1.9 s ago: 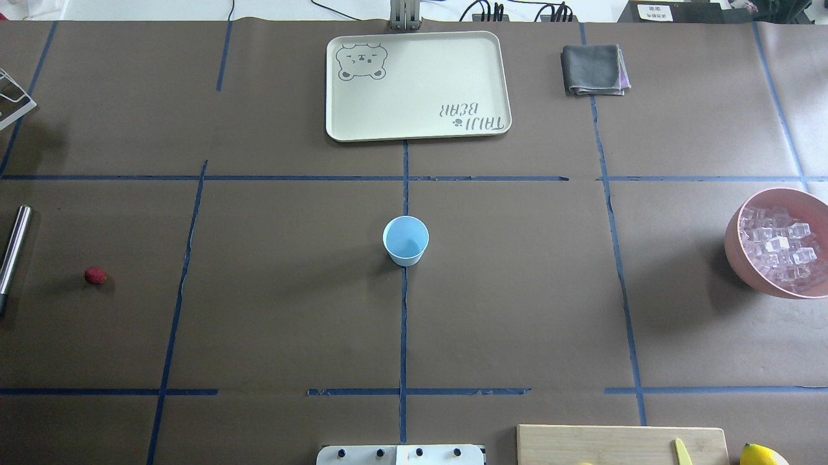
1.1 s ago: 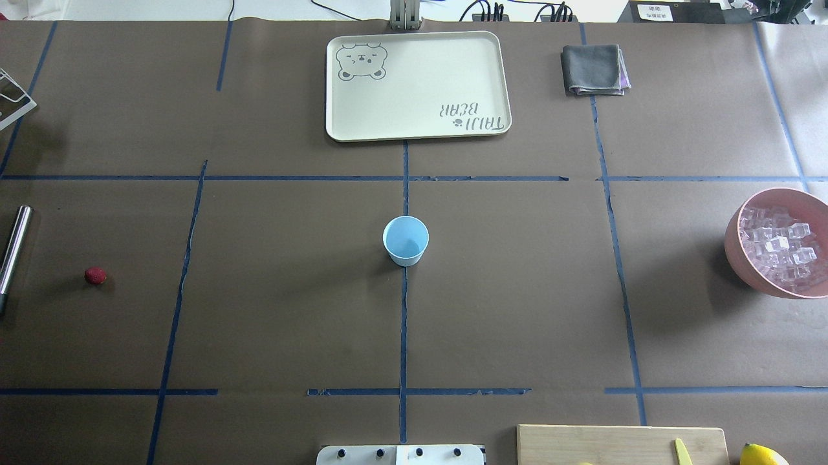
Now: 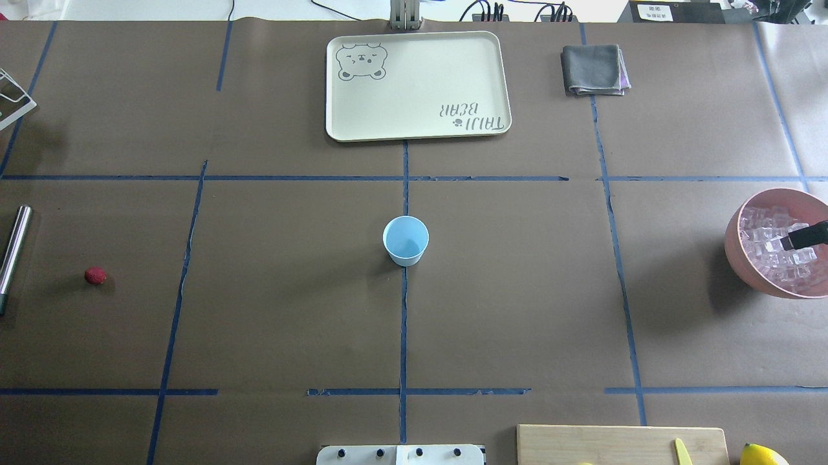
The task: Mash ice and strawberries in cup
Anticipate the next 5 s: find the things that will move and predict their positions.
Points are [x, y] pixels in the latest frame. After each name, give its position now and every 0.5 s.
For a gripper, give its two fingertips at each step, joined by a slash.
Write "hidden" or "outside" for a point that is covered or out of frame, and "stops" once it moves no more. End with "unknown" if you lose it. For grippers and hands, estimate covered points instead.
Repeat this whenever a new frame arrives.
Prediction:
clear ice cube: [803, 256] [803, 256] [803, 256] [803, 256] [803, 256] [802, 250] [767, 232] [692, 205] [565, 191] hidden hidden
robot's right gripper: [784, 243]/outside [794, 265]/outside [790, 265]/outside [790, 264]/[821, 255] [793, 260]/[809, 255] [795, 253]/[807, 250] [778, 216]/[790, 213] [660, 182]/[672, 180] [475, 199]/[488, 199] [389, 235]/[402, 236] [393, 241]/[405, 242]

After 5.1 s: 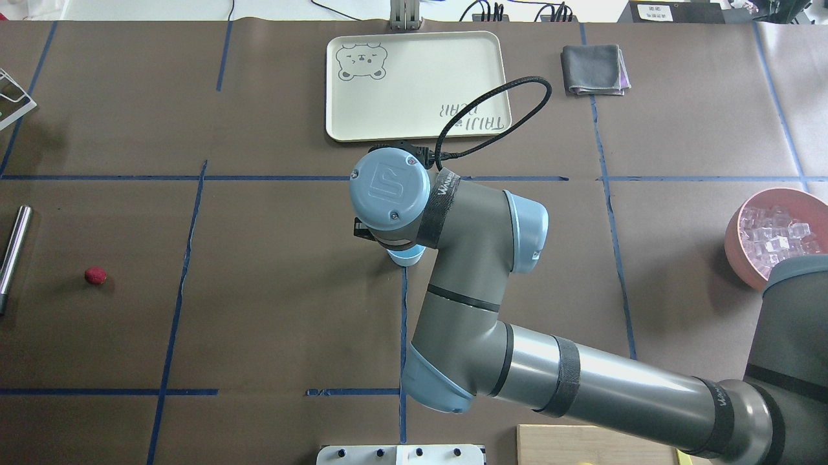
robot's right gripper: [395, 241]/[407, 241] [387, 238]/[420, 240] [394, 211]/[447, 213] [520, 181]/[574, 176] [662, 182]/[714, 170] [744, 217]/[790, 204] [766, 233]/[806, 222] [769, 236]/[797, 229] [763, 245]/[789, 238] [764, 250]/[788, 244] [769, 247]/[779, 244]

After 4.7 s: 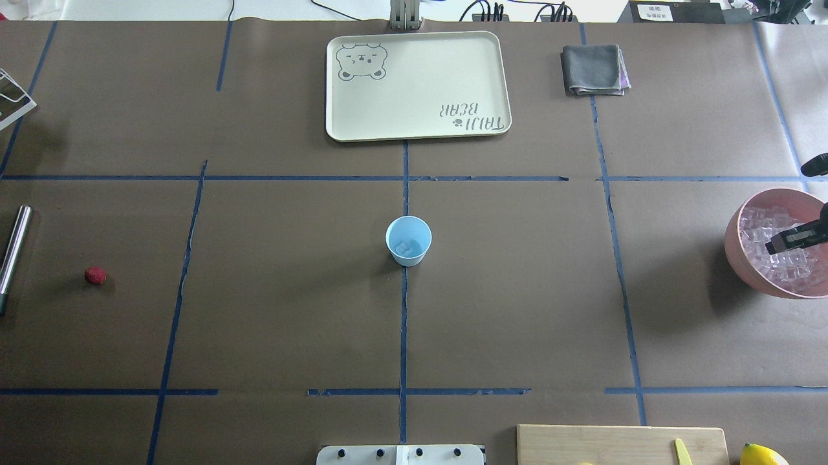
clear ice cube: [775, 245] [760, 228] [722, 210] [637, 188] hidden hidden hidden [410, 243] stops
robot's right gripper: [766, 249]/[785, 244] [766, 244]/[777, 241] [708, 197]/[719, 194] [541, 196]/[554, 196] [426, 219]/[439, 220] [400, 236]/[412, 237] [395, 236]/[423, 237] [385, 230]/[437, 233] [461, 199]/[513, 197] [634, 170]/[686, 156] [745, 187]/[793, 169]

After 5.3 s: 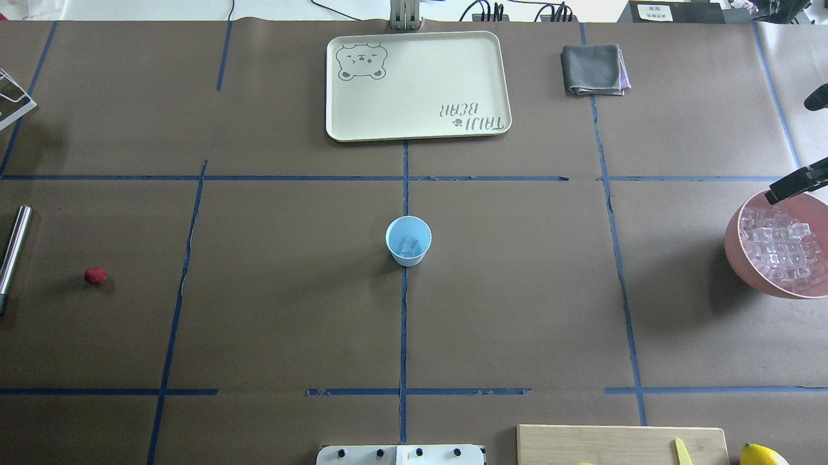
clear ice cube: [800, 231] [800, 231] [800, 231] [799, 231] [787, 230] [718, 213] [650, 196] [607, 185] hidden hidden hidden
robot's right gripper: [768, 199]/[815, 182] [788, 219]/outside [784, 228]/[822, 217] [782, 238]/[817, 227] [787, 239]/[816, 230] [787, 229]/[798, 225] [709, 184]/[722, 182] [531, 195]/[543, 195] [418, 223]/[430, 225] [399, 243]/[413, 245] [389, 235]/[429, 240]

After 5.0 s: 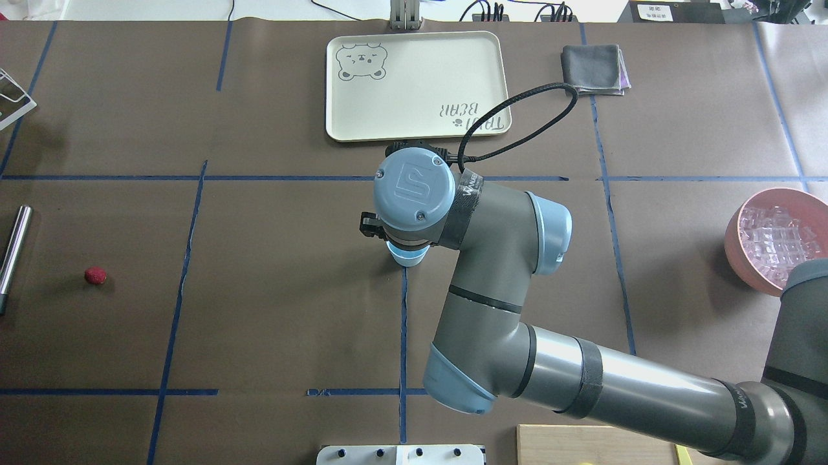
robot's left gripper: outside outside outside outside outside outside/[31, 213] [39, 238]/[86, 242] [64, 253]/[110, 258] [73, 263]/[118, 268] [78, 267]/[121, 271] [81, 272]/[121, 276]
robot's right gripper: [389, 236]/[428, 241] [444, 180]/[497, 181] [622, 141]/[673, 131] outside outside stops

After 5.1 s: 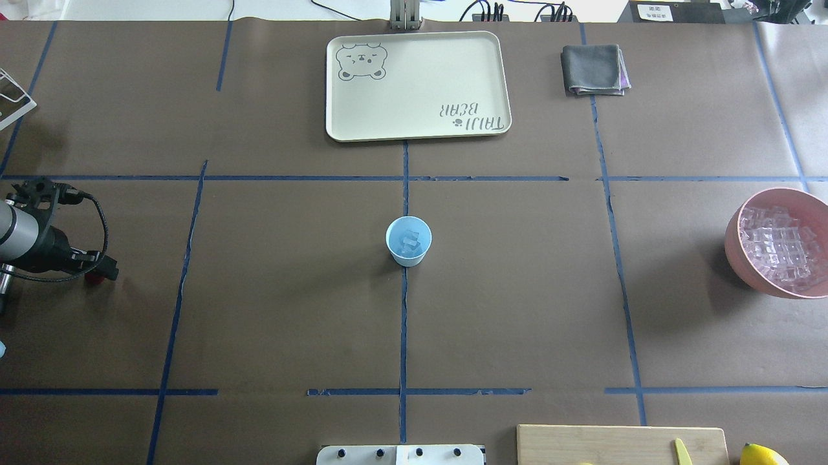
red strawberry: [96, 275] [109, 269] [128, 261] [200, 219] [296, 201] [383, 218] [408, 226] [404, 234] [400, 243] stops
robot's left gripper: [82, 273]/[120, 277] [96, 276]/[111, 278] [119, 269]/[134, 270] [200, 220]/[216, 218] [301, 196]/[319, 191] [389, 221]/[407, 216] [400, 228]/[420, 222] [374, 229]/[425, 216] [247, 203]/[299, 201] [50, 169]/[100, 180] outside

